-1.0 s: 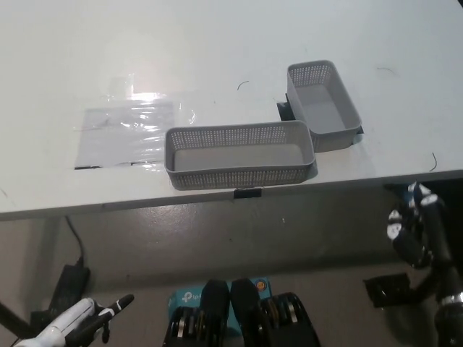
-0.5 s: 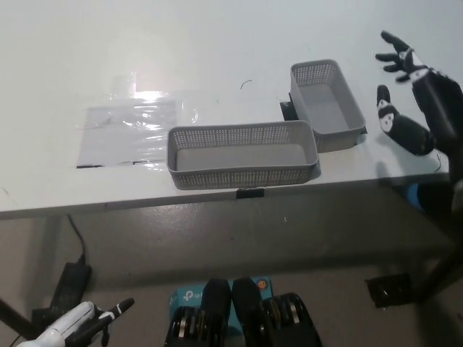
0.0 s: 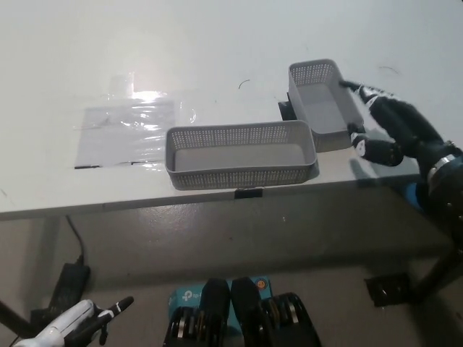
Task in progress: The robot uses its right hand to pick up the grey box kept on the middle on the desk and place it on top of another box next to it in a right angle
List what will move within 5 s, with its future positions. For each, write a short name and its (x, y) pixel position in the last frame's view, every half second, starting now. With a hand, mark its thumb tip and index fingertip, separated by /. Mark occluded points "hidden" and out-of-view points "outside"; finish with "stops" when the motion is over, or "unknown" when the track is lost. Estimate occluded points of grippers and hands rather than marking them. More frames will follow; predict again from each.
short grey perforated basket: (323, 106) (323, 106) (323, 106) (324, 103) (325, 100) (335, 98) (365, 83) (323, 33) (275, 82) (268, 116) (259, 129)
left robot hand: (132, 299)/(103, 343) (132, 302)/(101, 343) (132, 305)/(101, 344) (131, 300)/(100, 341) (131, 296)/(102, 338) (133, 297)/(102, 338) (133, 298)/(103, 338) (131, 296)/(105, 339) (132, 296)/(105, 339) (134, 292)/(104, 334) (137, 292)/(108, 330)
right robot hand: (352, 126)/(341, 82) (318, 144)/(300, 106) (332, 150)/(314, 120) (332, 144)/(318, 120) (317, 140)/(308, 127) (324, 139)/(316, 124) (339, 114)/(336, 95) (304, 83)/(298, 52) (260, 119)/(254, 96) (255, 147)/(249, 129) (249, 170)/(240, 154)

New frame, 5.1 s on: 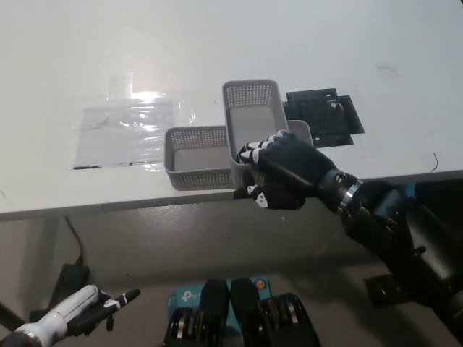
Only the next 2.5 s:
left robot hand: (138, 292)/(109, 329) (137, 292)/(106, 331) (137, 299)/(106, 341) (136, 300)/(106, 344) stops
right robot hand: (247, 175)/(237, 159) (249, 201)/(226, 168) (256, 190)/(220, 147) (267, 181)/(232, 135) (319, 168)/(288, 112) (417, 171)/(405, 116)

